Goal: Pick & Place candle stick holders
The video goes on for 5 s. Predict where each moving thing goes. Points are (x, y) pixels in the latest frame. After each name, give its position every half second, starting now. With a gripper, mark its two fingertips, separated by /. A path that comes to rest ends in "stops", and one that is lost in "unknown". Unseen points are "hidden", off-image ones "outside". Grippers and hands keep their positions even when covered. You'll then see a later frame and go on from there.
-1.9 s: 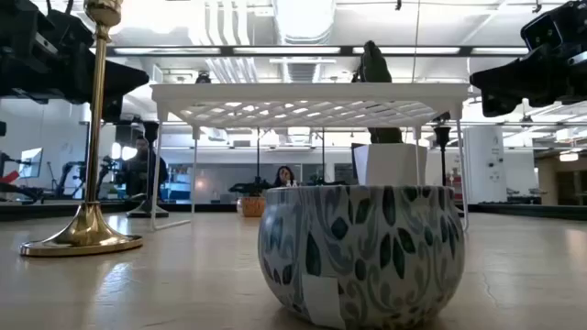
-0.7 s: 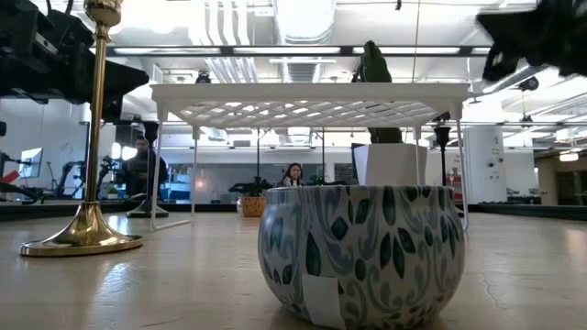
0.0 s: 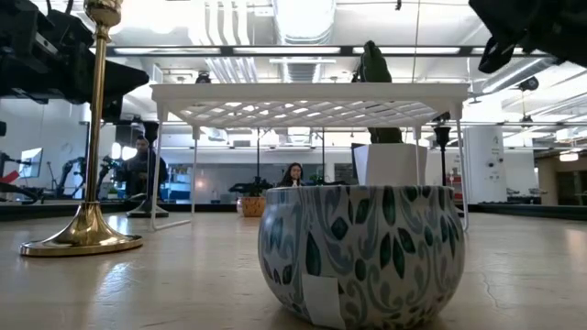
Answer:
robot's right gripper: (467, 0)/(467, 0) (442, 5)/(442, 5) (465, 2)/(465, 2) outside outside outside outside outside outside outside outside

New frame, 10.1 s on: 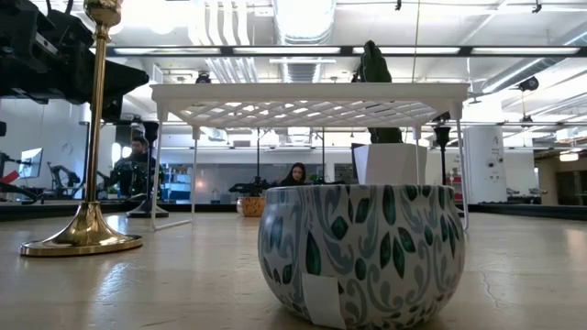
patterned ceramic candle holder: hidden hidden hidden (401, 53) (400, 70) (399, 83) (398, 78) (400, 78) (404, 86) stops
robot's right gripper: outside outside/(432, 24) (397, 24)/(397, 50) (406, 74)/(404, 89) (402, 88)/(399, 100) (405, 106)/(400, 118) (401, 96)/(398, 110) (404, 94)/(400, 110) (409, 109)/(404, 121) (407, 110)/(403, 121) (405, 112)/(403, 122)

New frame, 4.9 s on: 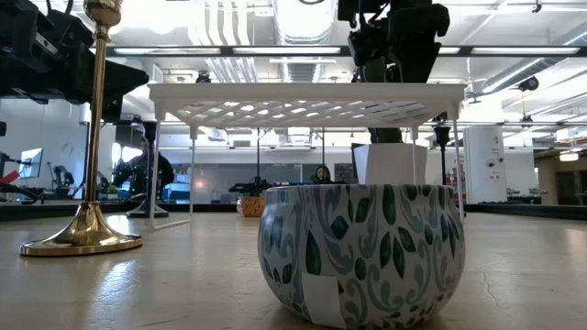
patterned ceramic candle holder: (405, 89) (406, 96) (407, 104) stops
robot's right gripper: (408, 109)/(404, 122) (408, 112)/(403, 120) (409, 100)/(403, 110) (410, 48)/(406, 70) outside/(437, 18) (472, 1)/(455, 32) outside/(449, 9) outside outside/(348, 35) (345, 55)/(331, 93) outside/(336, 54)

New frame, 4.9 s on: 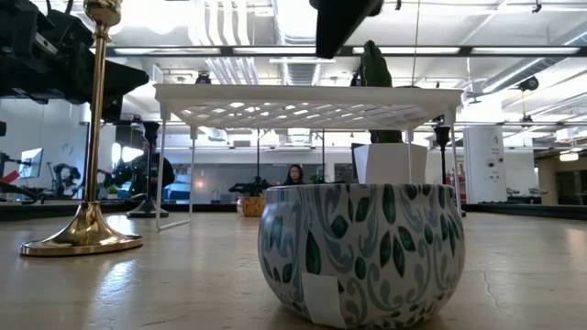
robot's right gripper: outside/(329, 55) outside/(315, 54) (313, 30)/(351, 117) (328, 94)/(367, 164) (333, 174)/(377, 215) (352, 184)/(387, 224) (287, 75)/(349, 167) (296, 74)/(360, 172) (308, 117)/(374, 204) (304, 201)/(382, 263) (300, 271)/(377, 296)

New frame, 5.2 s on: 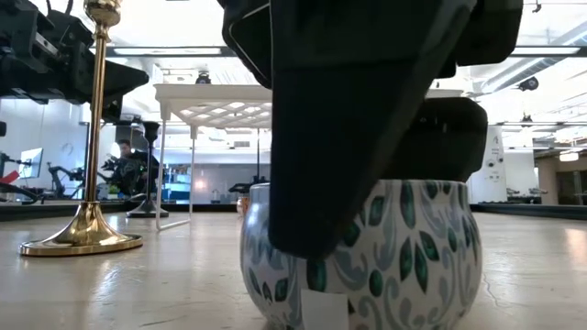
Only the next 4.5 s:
leaf-patterned ceramic candle holder with tape: (361, 265) (390, 247) (400, 240) (402, 236) (398, 235) (383, 190) (357, 52) (322, 0) (304, 38) (317, 73)
robot's right gripper: (308, 279)/(376, 296) (363, 296)/(399, 285) (404, 296)/(407, 269) (376, 286)/(395, 264) (379, 282)/(399, 264) (375, 214)/(398, 219) (335, 37)/(368, 105) outside/(338, 31) (295, 37)/(316, 66) (308, 81)/(328, 98)

